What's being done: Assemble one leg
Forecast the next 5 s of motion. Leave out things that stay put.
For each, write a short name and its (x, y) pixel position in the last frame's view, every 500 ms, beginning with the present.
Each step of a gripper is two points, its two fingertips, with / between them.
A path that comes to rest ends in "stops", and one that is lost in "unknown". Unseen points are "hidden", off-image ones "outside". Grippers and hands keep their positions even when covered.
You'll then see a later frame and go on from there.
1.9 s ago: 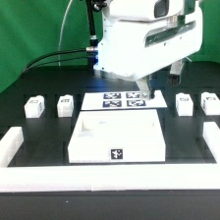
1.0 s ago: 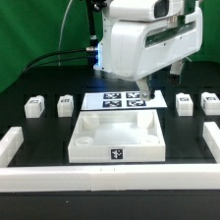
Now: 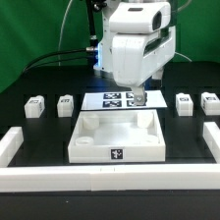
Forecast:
white square tabletop: (117, 136) (117, 136) (117, 136) (117, 136) (117, 136) (119, 136) (120, 136) (128, 138) (147, 143) (155, 145) (160, 147)
gripper: (142, 103)/(154, 90) (137, 104)/(140, 93) (131, 107)/(131, 95) (131, 113)/(127, 102) (126, 124)/(123, 110) (125, 120)/(124, 114) (124, 118)/(124, 117) (130, 119)/(130, 118) (150, 123)/(149, 121) (164, 128)/(164, 126) (165, 132)/(163, 123)

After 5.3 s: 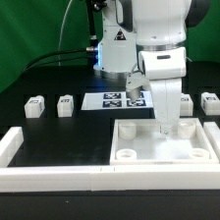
gripper: (166, 134)/(163, 121) (167, 131)/(163, 117) (159, 105)/(159, 96) (154, 107)/(164, 98) (144, 107)/(171, 99) (169, 102)/(200, 98) (196, 97)/outside (193, 96)/outside (197, 92)/outside (202, 96)/outside (200, 101)/outside

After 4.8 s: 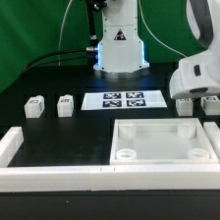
white table leg with tags: (211, 104) (211, 104) (211, 104) (212, 104) (212, 101) (206, 86) (205, 74) (208, 79) (208, 79) (205, 77) (202, 75)
gripper: (200, 100)/outside (200, 103)/outside (200, 106)/outside (205, 106)/outside (208, 106)/outside (200, 85)/(214, 84) (198, 72)/(213, 71) (203, 76)/(217, 74) (198, 72)/(214, 69) (191, 58)/(208, 55) (190, 64)/(207, 61)

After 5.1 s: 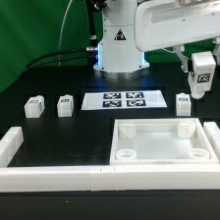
white table leg with tags: (201, 74) (208, 78) (202, 89) (201, 103) (201, 107) (202, 114) (203, 122) (201, 128) (199, 134) (197, 136) (197, 136)
gripper: (191, 69)/(208, 66) (199, 74)/(217, 71) (193, 79)/(212, 76) (191, 96)/(210, 93) (190, 98)/(210, 95) (193, 105)/(212, 102) (192, 115)/(212, 112) (190, 121)/(209, 118) (189, 129)/(208, 125) (187, 129)/(206, 126) (179, 130)/outside

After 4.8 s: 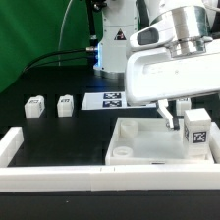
white square tabletop: (159, 146) (159, 146) (159, 146) (159, 146) (159, 146) (159, 146) (162, 147) (165, 148) (167, 149) stops
white table leg with tags: (197, 136) (197, 136) (197, 136) (197, 136) (197, 136) (197, 136) (199, 136) (201, 135) (203, 136) (205, 136) (207, 136)
gripper: (182, 129)/(217, 124) (178, 129)/outside (176, 115)/(218, 108) (176, 113)/(218, 103) (177, 116)/outside (180, 128)/outside (185, 130)/(215, 122) (190, 129)/(210, 124) (193, 128)/(214, 128) (201, 126)/(216, 132) (207, 125)/(218, 133)

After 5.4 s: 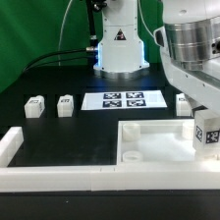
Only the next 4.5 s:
gripper: (202, 121)/outside (193, 125)/outside (193, 129)/outside (191, 132)/outside (198, 131)/(218, 127) (198, 129)/(218, 129) (200, 128)/(218, 133) (203, 127)/(216, 134) (195, 124)/outside (186, 129)/outside

